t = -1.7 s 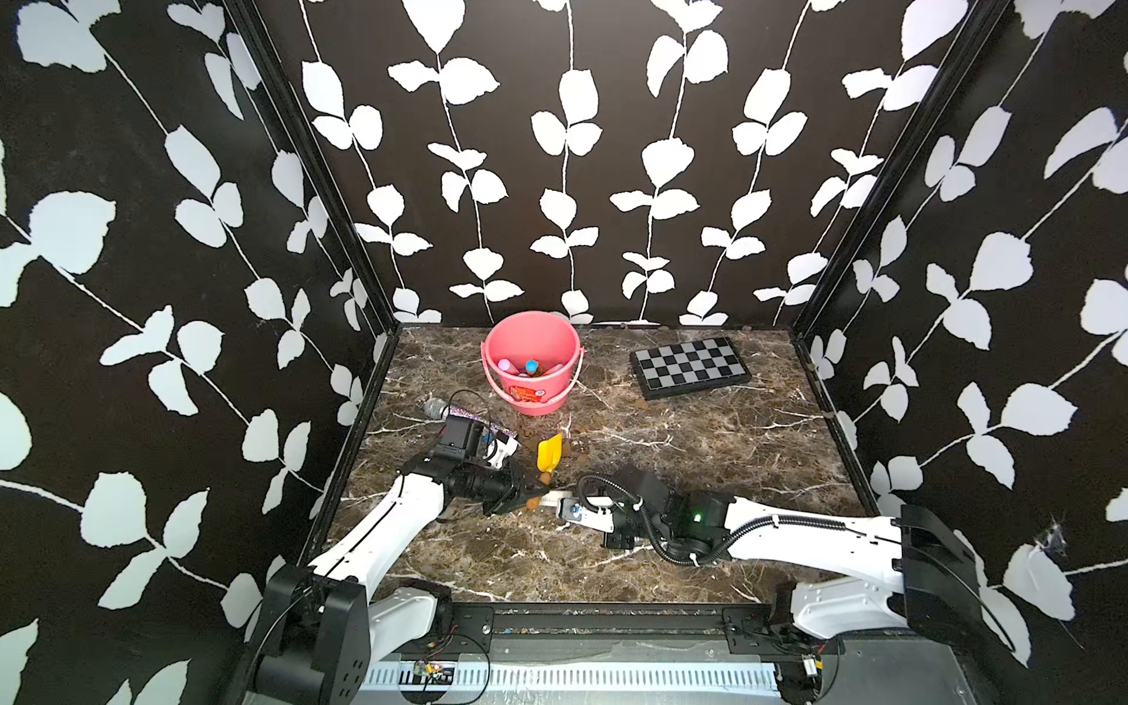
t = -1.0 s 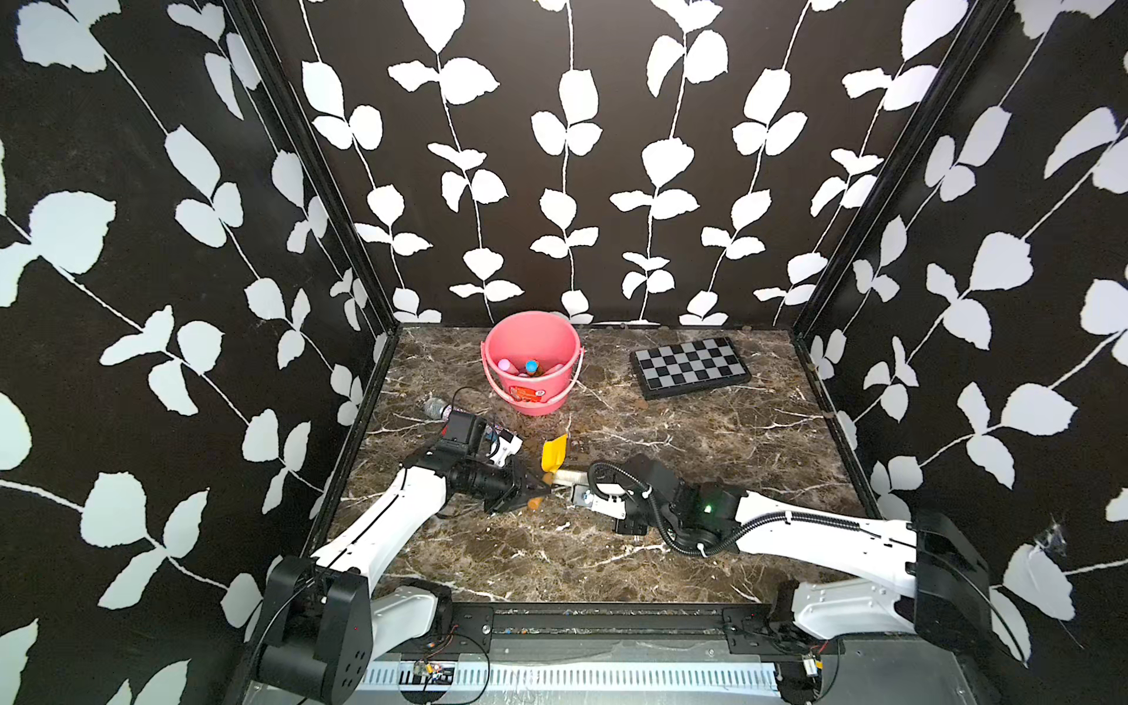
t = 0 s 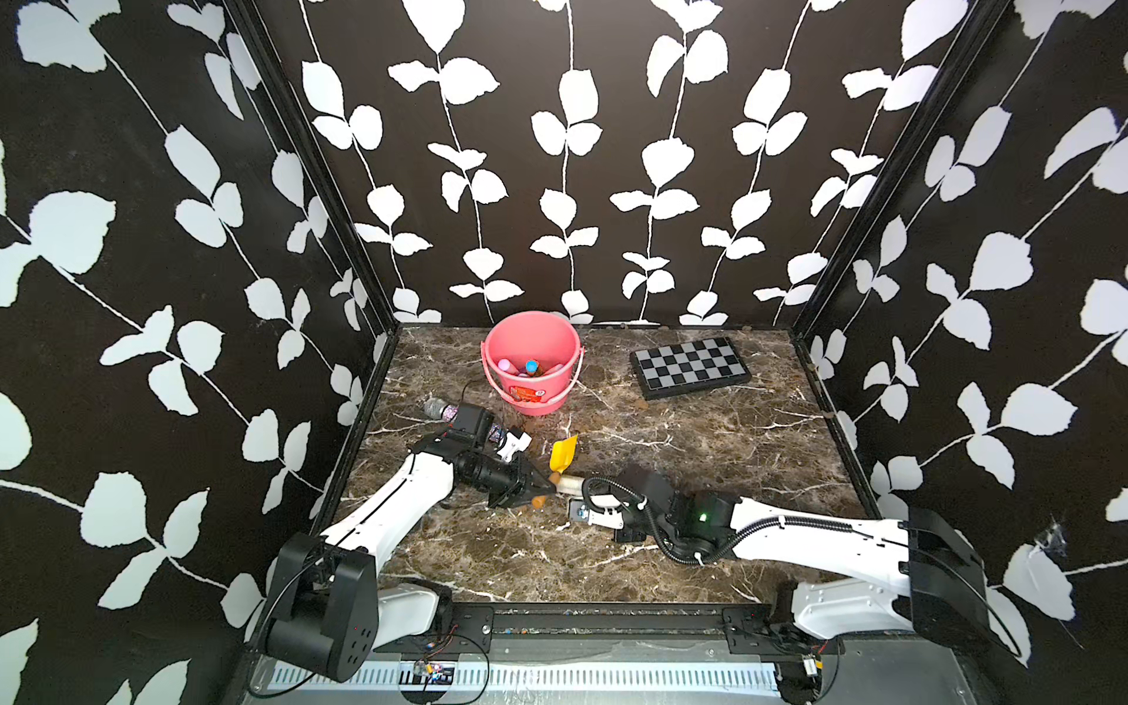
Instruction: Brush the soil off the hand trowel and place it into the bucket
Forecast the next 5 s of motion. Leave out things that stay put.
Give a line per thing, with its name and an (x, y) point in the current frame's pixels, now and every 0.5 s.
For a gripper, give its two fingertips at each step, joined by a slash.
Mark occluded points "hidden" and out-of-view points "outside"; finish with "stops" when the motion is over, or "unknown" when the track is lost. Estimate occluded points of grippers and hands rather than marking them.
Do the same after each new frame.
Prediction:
white brush with green handle: (599, 493) (603, 491) (608, 490) (618, 487) (622, 472) (618, 490) (620, 472) (612, 488) (626, 460) (622, 485) (628, 472)
left gripper: (550, 493)/(553, 486) (550, 496)/(553, 489) (552, 502)/(555, 493) (553, 507)/(557, 498) (553, 512)/(557, 504) (549, 507)/(553, 500) (541, 515)/(543, 506) (536, 504)/(539, 495) (534, 509)/(538, 501) (559, 502)/(563, 493) (569, 498)/(573, 489)
right gripper: (610, 502)/(613, 493) (614, 501)/(617, 492) (617, 501)/(622, 492) (627, 498)/(632, 489) (632, 484)/(637, 476) (627, 499)/(631, 491) (629, 483)/(634, 474) (622, 499)/(628, 490) (634, 472)/(640, 464) (631, 498)/(636, 489) (636, 485)/(642, 478)

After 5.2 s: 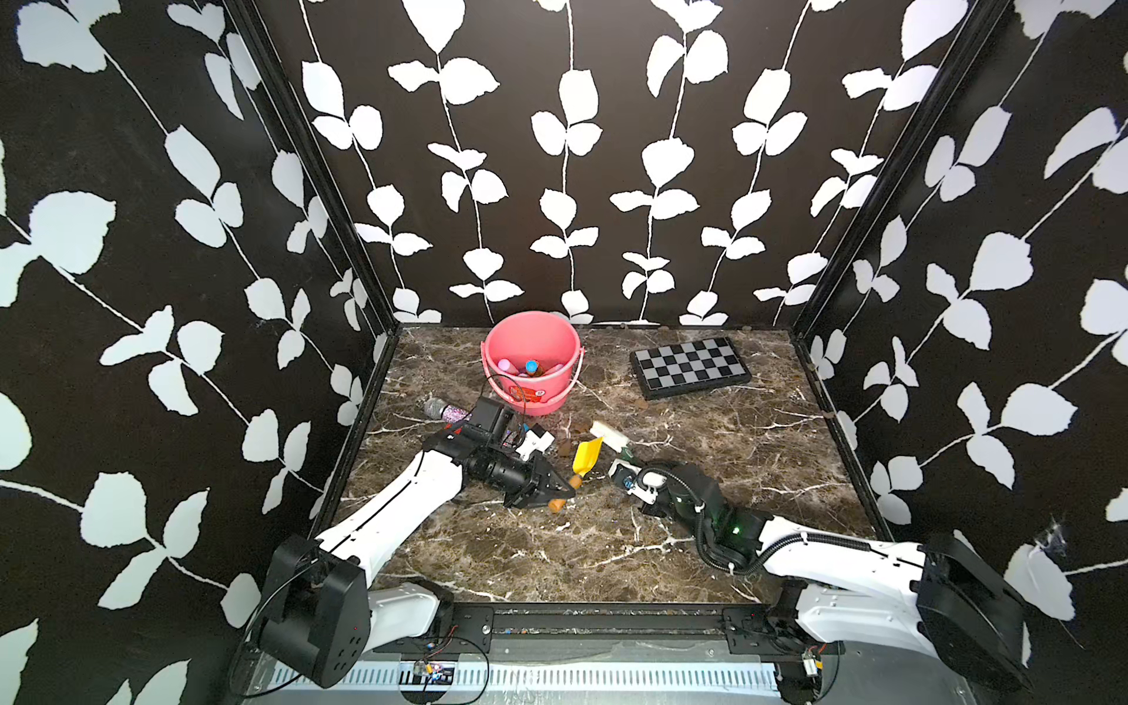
yellow hand trowel: (580, 471) (556, 453) (530, 378) (532, 346) (537, 338) (531, 346) (521, 359) stops
white brush with green handle: (633, 456) (672, 423) (661, 437) (656, 446) (656, 449) (657, 448) (657, 447) (655, 446) (660, 455) (675, 465) (686, 469)
left gripper: (569, 497)/(573, 488) (543, 485)/(548, 476) (518, 407)/(526, 402) (519, 371)/(528, 370) (523, 358)/(532, 360) (521, 358)/(533, 360) (518, 354)/(536, 357) (514, 362)/(534, 362) (498, 397)/(521, 397) (498, 410)/(521, 410) (497, 412)/(520, 412)
right gripper: (640, 471)/(647, 464) (678, 440)/(686, 434) (664, 448)/(672, 440) (658, 454)/(665, 445) (657, 456)/(665, 447) (657, 455)/(665, 446) (657, 454)/(664, 445) (655, 452)/(661, 443) (660, 461)/(666, 452) (677, 471)/(683, 463) (689, 477)/(696, 470)

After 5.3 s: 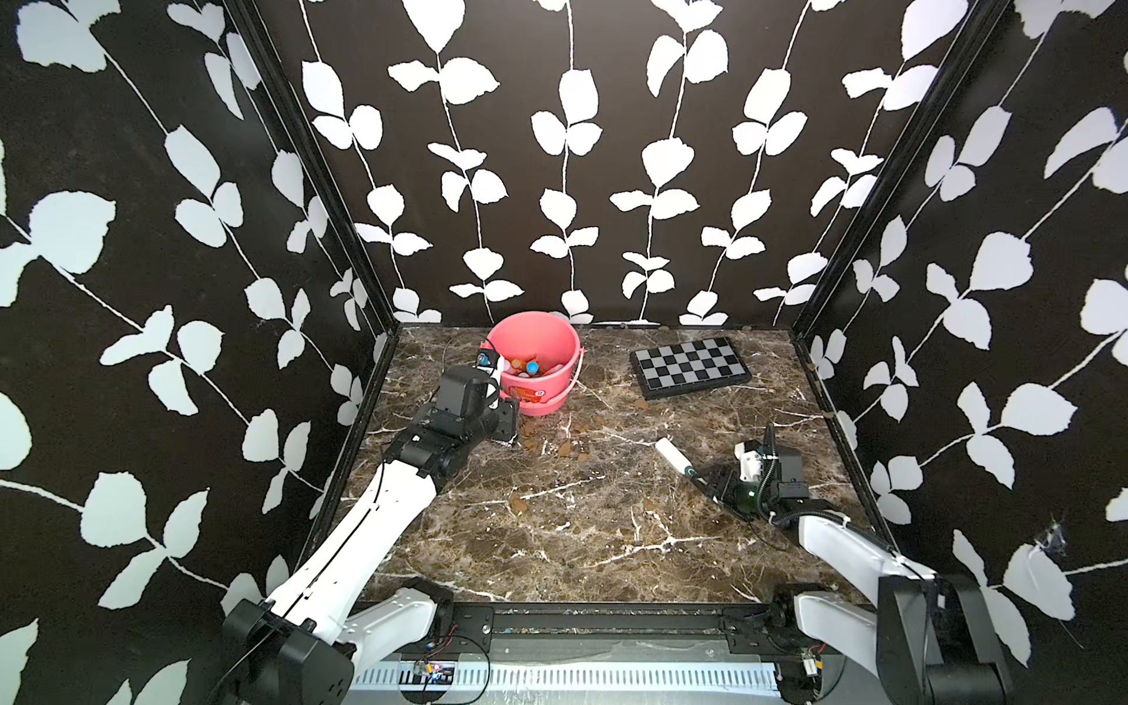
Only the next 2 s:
left gripper: (495, 412)/(518, 412) (481, 430)/(506, 432) (449, 434)/(492, 435) (423, 436)/(480, 435) (421, 432)/(481, 432)
right gripper: (694, 483)/(702, 476) (723, 478)/(731, 458) (744, 460)/(749, 439) (737, 465)/(746, 447) (726, 457)/(740, 441)

